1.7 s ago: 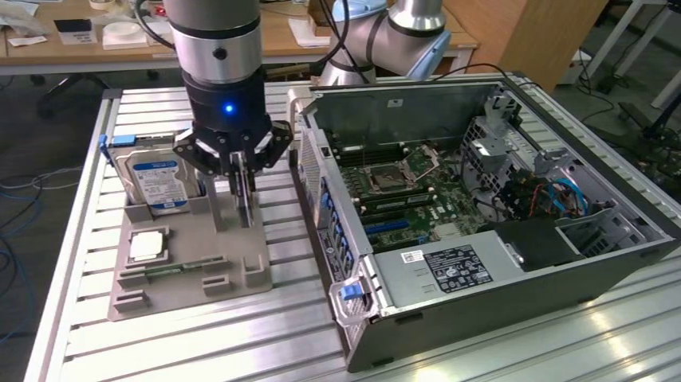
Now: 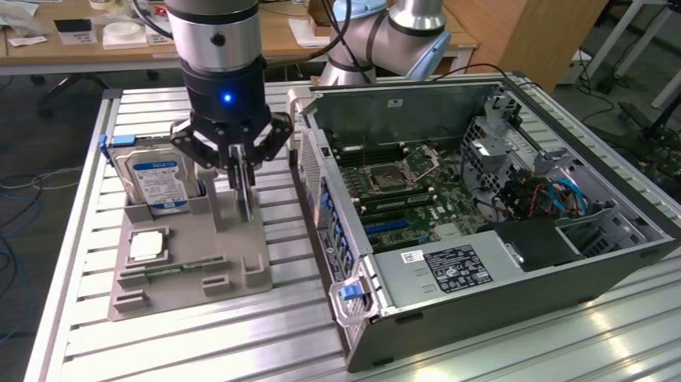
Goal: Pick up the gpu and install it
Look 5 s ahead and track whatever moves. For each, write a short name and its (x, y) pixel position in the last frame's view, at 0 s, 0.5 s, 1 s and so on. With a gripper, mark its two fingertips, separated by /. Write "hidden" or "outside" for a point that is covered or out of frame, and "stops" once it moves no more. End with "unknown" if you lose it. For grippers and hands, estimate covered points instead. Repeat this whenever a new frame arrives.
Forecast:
black graphics card: (243, 187) (242, 184) (241, 181) (240, 177) (240, 174) (240, 172) (240, 170) (240, 168) (240, 166) stops
gripper: (249, 182)/(234, 184) (249, 180)/(234, 182) (249, 177)/(234, 179) (248, 174)/(233, 176) (248, 171)/(233, 173) (248, 169)/(233, 171) (248, 168)/(232, 170) (248, 166)/(232, 168) stops

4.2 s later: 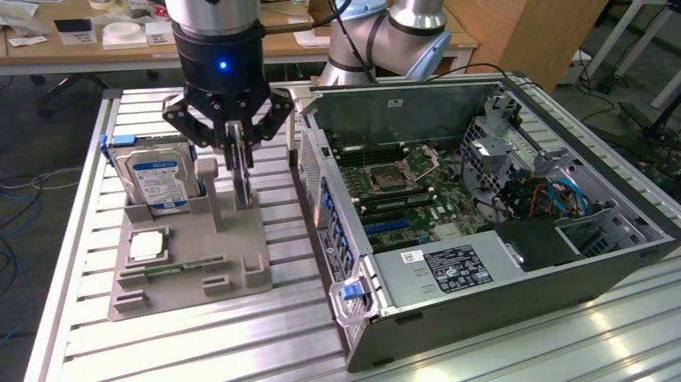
black graphics card: (239, 166) (239, 163) (239, 160) (238, 157) (238, 151) (237, 145) (236, 139) (235, 132) (234, 125) (233, 119) (232, 114)
gripper: (247, 164)/(232, 166) (247, 163)/(232, 164) (247, 162)/(232, 163) (247, 158)/(231, 160) (246, 152)/(230, 154) (246, 148)/(229, 149) (245, 142)/(229, 144) (244, 137)/(228, 138) (244, 131)/(227, 133) (243, 125)/(226, 127) (243, 121)/(225, 122)

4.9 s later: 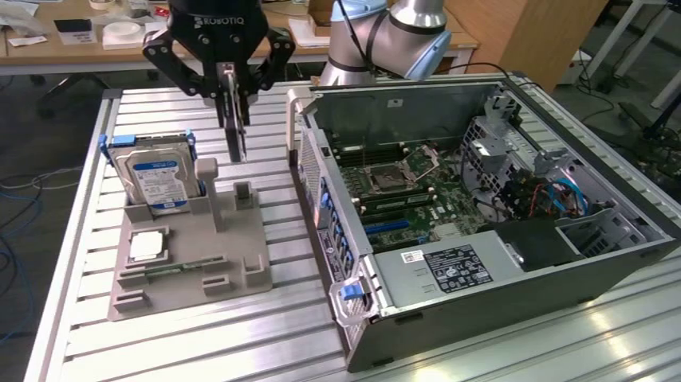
black graphics card: (232, 114) (232, 114) (232, 114) (232, 110) (231, 106) (231, 104) (237, 104) (244, 103) (251, 103) (258, 103) (265, 102)
gripper: (243, 121)/(225, 123) (243, 121)/(225, 122) (243, 121)/(225, 122) (242, 118)/(225, 120) (242, 113)/(224, 115) (242, 113)/(224, 115) (245, 113)/(227, 114) (251, 112)/(234, 114) (258, 112)/(241, 113) (265, 111)/(247, 113) (271, 111)/(254, 112)

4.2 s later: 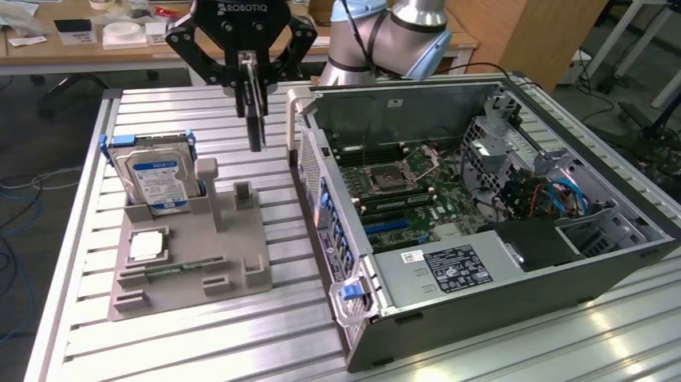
black graphics card: (253, 103) (261, 102) (268, 102) (276, 101) (283, 101) (291, 100) (299, 100) (308, 99) (316, 99) (324, 99) (332, 98)
gripper: (261, 112)/(243, 113) (267, 111)/(250, 112) (274, 111)/(257, 112) (281, 110)/(264, 111) (288, 109)/(271, 111) (294, 109)/(277, 110) (303, 108)/(286, 110) (310, 108)/(294, 109) (317, 107)/(301, 108) (324, 107)/(308, 108) (331, 106)/(315, 107)

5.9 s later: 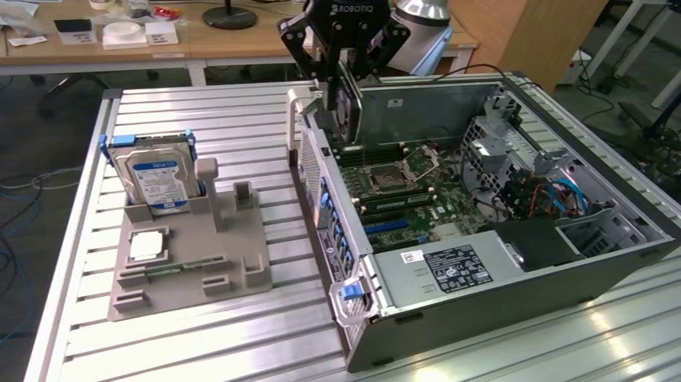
black graphics card: (347, 98) (353, 97) (361, 97) (369, 96) (379, 96) (387, 95) (393, 95) (398, 94) (405, 94) (412, 94) (418, 94)
gripper: (343, 105)/(328, 106) (350, 105)/(335, 106) (357, 104)/(343, 105) (365, 103)/(351, 104) (373, 103)/(359, 104) (381, 102)/(366, 103) (387, 102)/(373, 103) (393, 101)/(379, 102) (398, 101)/(384, 102) (406, 100)/(392, 101) (412, 100)/(398, 101)

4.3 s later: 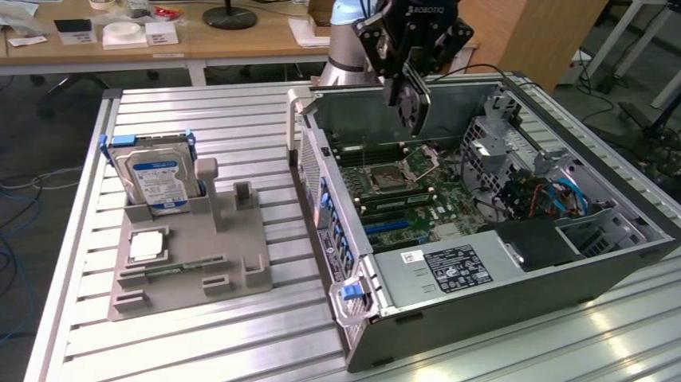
black graphics card: (410, 94) (416, 94) (422, 94) (428, 94) (435, 93) (442, 93) (452, 92) (466, 91) (471, 91) stops
gripper: (403, 100)/(389, 102) (410, 100)/(396, 101) (415, 99)/(401, 101) (420, 99)/(406, 100) (425, 99)/(412, 100) (432, 98)/(419, 99) (442, 98)/(429, 99) (454, 97)/(441, 98) (464, 96)/(451, 97) stops

